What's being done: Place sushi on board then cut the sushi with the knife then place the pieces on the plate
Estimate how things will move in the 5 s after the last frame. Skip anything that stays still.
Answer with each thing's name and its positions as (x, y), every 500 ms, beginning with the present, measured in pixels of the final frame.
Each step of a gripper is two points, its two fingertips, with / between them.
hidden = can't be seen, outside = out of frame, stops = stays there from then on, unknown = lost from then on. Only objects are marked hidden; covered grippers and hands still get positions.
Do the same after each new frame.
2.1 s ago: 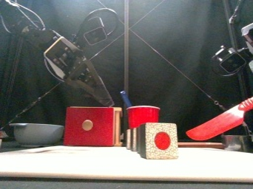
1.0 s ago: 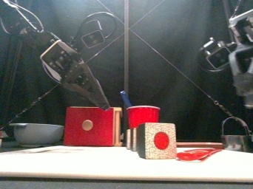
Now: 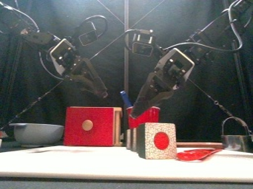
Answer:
sushi piece with green centre: (136, 139) (136, 139) (136, 139) (157, 121) (173, 116) (175, 128) (177, 139) stops
left gripper: (104, 97)/(107, 95) (102, 99)/(105, 97) (99, 103)/(101, 101) (98, 104)/(100, 102) (98, 103)/(101, 102) (99, 103)/(101, 101) (100, 103)/(102, 101) (102, 101)/(104, 99) stops
right gripper: (133, 118)/(131, 116) (132, 124)/(129, 122) (135, 135)/(133, 133) (157, 118)/(155, 116) (174, 111)/(172, 110) (178, 124)/(174, 122) (179, 131)/(173, 129) (163, 105)/(157, 94) (152, 99)/(149, 89) (147, 114)/(143, 111) (142, 133)/(138, 129)

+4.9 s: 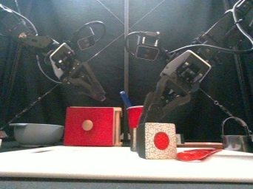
sushi piece with red centre: (142, 140) (142, 140) (145, 137) (162, 127) (191, 115) (191, 133) (189, 138) stops
sushi piece with green centre: (149, 140) (149, 140) (149, 140) (149, 140) (149, 140) (149, 140) (149, 140) (149, 140) (149, 140) (149, 140) (163, 125)
left gripper: (102, 101)/(105, 99) (101, 102)/(104, 100) (100, 103)/(103, 101) (100, 103)/(103, 101) (100, 104)/(103, 102) (100, 107)/(102, 105) (100, 107)/(102, 105) (101, 106)/(103, 104) (105, 105)/(107, 103) stops
right gripper: (142, 133)/(139, 129) (139, 131)/(136, 129) (146, 136)/(143, 134) (163, 125)/(161, 123) (190, 114)/(189, 112) (190, 132)/(189, 130) (194, 140)/(186, 137) (184, 117)/(178, 114) (160, 120)/(156, 117) (152, 133)/(148, 131) (164, 122)/(161, 120)

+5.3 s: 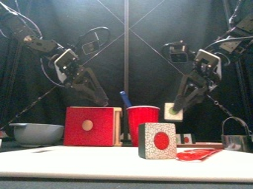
sushi piece with green centre: (174, 112) (196, 126) (203, 133) (199, 136) (196, 138) stops
sushi piece with red centre: (158, 141) (158, 141) (158, 141) (158, 141) (158, 141) (158, 141) (158, 140) (157, 137) (156, 134) (182, 117) (201, 128)
right gripper: (174, 111)/(173, 109) (196, 125)/(197, 123) (200, 126)/(200, 124) (192, 118)/(189, 114) (181, 107)/(177, 105) (176, 109)/(164, 113) (171, 112)/(153, 121) (162, 124)/(151, 127) (153, 135)/(150, 132) (180, 117)/(180, 115) (198, 128)/(199, 126)

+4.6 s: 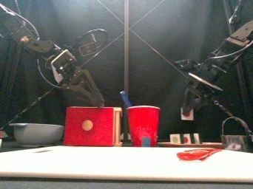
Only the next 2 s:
sushi piece with red centre: (187, 114) (203, 131) (205, 138) stops
left gripper: (101, 107)/(104, 105) (104, 101)/(107, 99) stops
right gripper: (185, 113)/(186, 111) (201, 131)/(202, 129) (200, 140)/(204, 138) (204, 124)/(197, 123) (165, 84)/(164, 75)

